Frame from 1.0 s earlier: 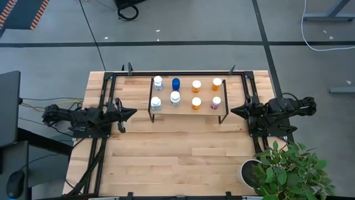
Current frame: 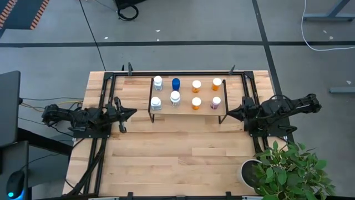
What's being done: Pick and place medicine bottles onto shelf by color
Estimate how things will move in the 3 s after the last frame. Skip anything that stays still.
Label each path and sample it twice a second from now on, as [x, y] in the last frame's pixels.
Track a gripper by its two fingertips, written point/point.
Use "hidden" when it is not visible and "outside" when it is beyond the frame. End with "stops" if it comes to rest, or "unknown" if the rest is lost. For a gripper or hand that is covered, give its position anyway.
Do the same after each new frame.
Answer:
robot's right gripper: [226, 113]/[226, 113] [232, 101]/[232, 100] [273, 74]/[273, 74] [318, 50]/[318, 50] outside outside outside

